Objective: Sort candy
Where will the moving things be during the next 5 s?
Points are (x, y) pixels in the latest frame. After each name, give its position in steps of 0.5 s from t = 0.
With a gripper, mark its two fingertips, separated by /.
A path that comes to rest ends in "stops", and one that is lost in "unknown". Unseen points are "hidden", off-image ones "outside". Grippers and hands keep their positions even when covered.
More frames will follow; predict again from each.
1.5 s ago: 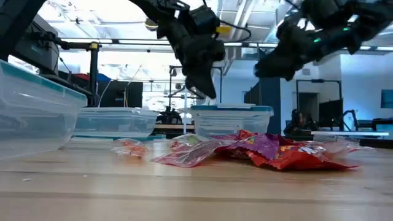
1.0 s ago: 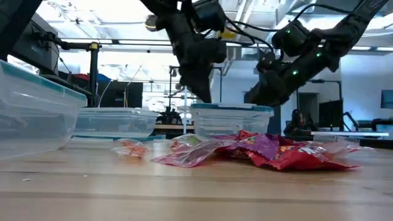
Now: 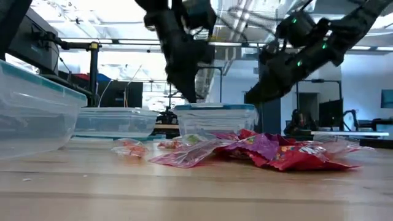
left gripper: (192, 103)/(196, 103) (201, 97)/(205, 96) (211, 91)/(214, 90) (218, 94)/(222, 92) (225, 101)/(228, 100) (232, 109)/(235, 107) (237, 112)/(240, 110) (241, 112)/(244, 111) (244, 112)/(247, 111) (243, 111)/(246, 110) (208, 110)/(212, 110)
right gripper: (245, 99)/(247, 104) (256, 101)/(258, 105) (268, 102)/(269, 106) (265, 106)/(267, 111) (254, 111)/(254, 118) (243, 116)/(242, 125) (237, 119)/(236, 128) (231, 117)/(233, 124) (222, 98)/(223, 103) (251, 85)/(252, 88) (264, 103)/(266, 106)

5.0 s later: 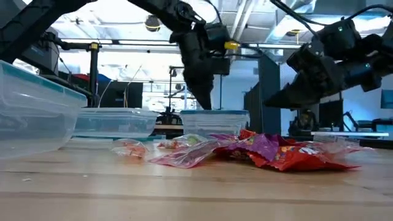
small clear plastic container: (214, 126) (224, 126) (234, 126) (236, 126) (234, 126) (234, 125) (234, 125) (236, 125) (230, 125) stops
clear latching lid with blue seal: (214, 112) (224, 112) (234, 112) (236, 112) (234, 112) (234, 112) (234, 112) (236, 111) (230, 110) stops
left gripper: (208, 110)/(212, 110) (218, 110)/(222, 110) (229, 110)/(232, 109) (233, 110)/(236, 109) (235, 110)/(238, 109) (237, 110)/(240, 109) (238, 110)/(242, 109) (238, 108)/(241, 106) (217, 90)/(220, 88) (208, 106)/(212, 105) (210, 93)/(213, 92)
right gripper: (264, 103)/(266, 106) (265, 112)/(266, 115) (265, 121)/(267, 125) (261, 123)/(263, 129) (258, 119)/(260, 125) (257, 115)/(259, 120) (256, 110)/(258, 114) (252, 71)/(253, 75) (236, 81)/(239, 84) (237, 105)/(240, 107) (260, 91)/(263, 93)

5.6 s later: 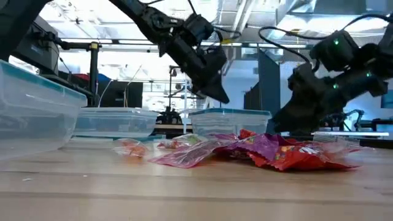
small clear plastic container: (230, 125) (225, 125) (220, 125) (222, 126) (204, 125) (200, 125) (199, 125) (199, 125) (198, 126) (197, 126) (195, 126)
clear latching lid with blue seal: (230, 112) (224, 112) (219, 110) (222, 111) (204, 110) (201, 111) (200, 111) (200, 111) (199, 111) (200, 106) (206, 86)
left gripper: (226, 104)/(229, 102) (235, 110)/(238, 109) (234, 107)/(237, 106) (234, 104)/(237, 103) (219, 71)/(222, 68) (199, 48)/(202, 45) (196, 53)/(200, 50) (192, 56)/(196, 53) (188, 58)/(191, 56) (186, 59)/(189, 57) (189, 55)/(192, 52)
right gripper: (271, 122)/(274, 131) (257, 118)/(259, 127) (248, 110)/(246, 121) (246, 87)/(248, 90) (239, 86)/(242, 90) (219, 96)/(223, 106) (216, 48)/(218, 52) (217, 93)/(221, 103) (200, 100)/(202, 108) (188, 97)/(189, 103) (196, 52)/(198, 55)

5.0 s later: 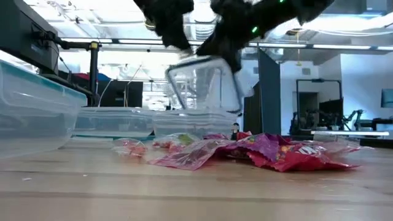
small clear plastic container: (195, 126) (195, 126) (193, 126) (191, 126) (190, 126) (189, 126) (226, 116) (273, 104) (277, 122) (281, 125) (281, 125)
clear latching lid with blue seal: (206, 86) (260, 71) (272, 95) (283, 120) (292, 139) stops
left gripper: (189, 55)/(192, 52) (168, 34)/(171, 32) (166, 35)/(169, 32) (163, 35)/(166, 33) (160, 35)/(163, 34) (157, 38)/(160, 35) (156, 38)/(159, 36) (156, 38)/(159, 36) (157, 38)/(160, 36) (157, 38)/(160, 36) (152, 41)/(156, 39)
right gripper: (196, 52)/(198, 55) (256, 33)/(259, 34) (263, 53)/(266, 55) (270, 74)/(274, 77) (267, 94)/(272, 97) (225, 109)/(231, 112) (245, 104)/(250, 106) (281, 93)/(285, 94) (289, 114)/(292, 114) (297, 117)/(303, 117) (325, 85)/(328, 85)

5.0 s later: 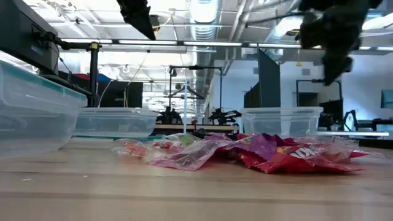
small clear plastic container: (281, 125) (281, 125) (274, 125) (269, 126) (262, 126) (262, 127) (269, 128) (270, 128) (279, 127) (287, 127) (294, 127)
clear latching lid with blue seal: (292, 139) (292, 139) (284, 139) (278, 139) (272, 139) (270, 139) (272, 139) (272, 139) (279, 139) (287, 139) (292, 139)
left gripper: (152, 41)/(156, 39) (152, 41)/(156, 39) (151, 41)/(155, 39) (150, 42)/(153, 41) (149, 43)/(152, 41) (149, 43)/(152, 41) (149, 43)/(152, 41) (149, 43)/(153, 41) (150, 43)/(153, 41) (151, 42)/(154, 40) (143, 44)/(146, 43)
right gripper: (325, 85)/(328, 85) (321, 125)/(326, 127) (320, 137)/(324, 139) (298, 134)/(301, 136) (268, 135)/(272, 137) (272, 139)/(276, 140) (300, 141)/(305, 141) (254, 123)/(257, 126) (262, 115)/(265, 118) (271, 108)/(274, 110) (275, 103)/(278, 105)

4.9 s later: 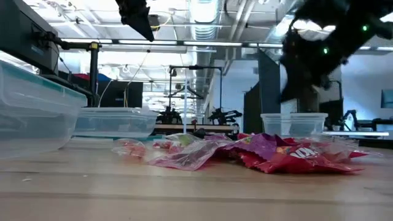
large clear container with teal lid: (36, 112) (36, 112) (36, 112) (36, 112) (69, 115) (81, 117) (84, 118) (115, 119) (180, 123) (192, 123) (204, 123)
left gripper: (151, 42)/(154, 40) (112, 55)/(115, 54) (72, 70)/(76, 69) (28, 89)/(34, 88) (101, 98)/(107, 97) (136, 85)/(141, 83) (85, 101)/(90, 100) (109, 102)/(115, 101) (136, 107)/(141, 105) (159, 97)/(164, 93) (183, 87)/(188, 81)
right gripper: (278, 101)/(281, 103) (267, 108)/(270, 110) (257, 112)/(260, 115) (251, 109)/(254, 112) (250, 109)/(253, 112) (244, 103)/(247, 106) (203, 85)/(207, 91) (180, 103)/(185, 107) (225, 110)/(230, 112) (244, 111)/(248, 113) (263, 112)/(267, 115)

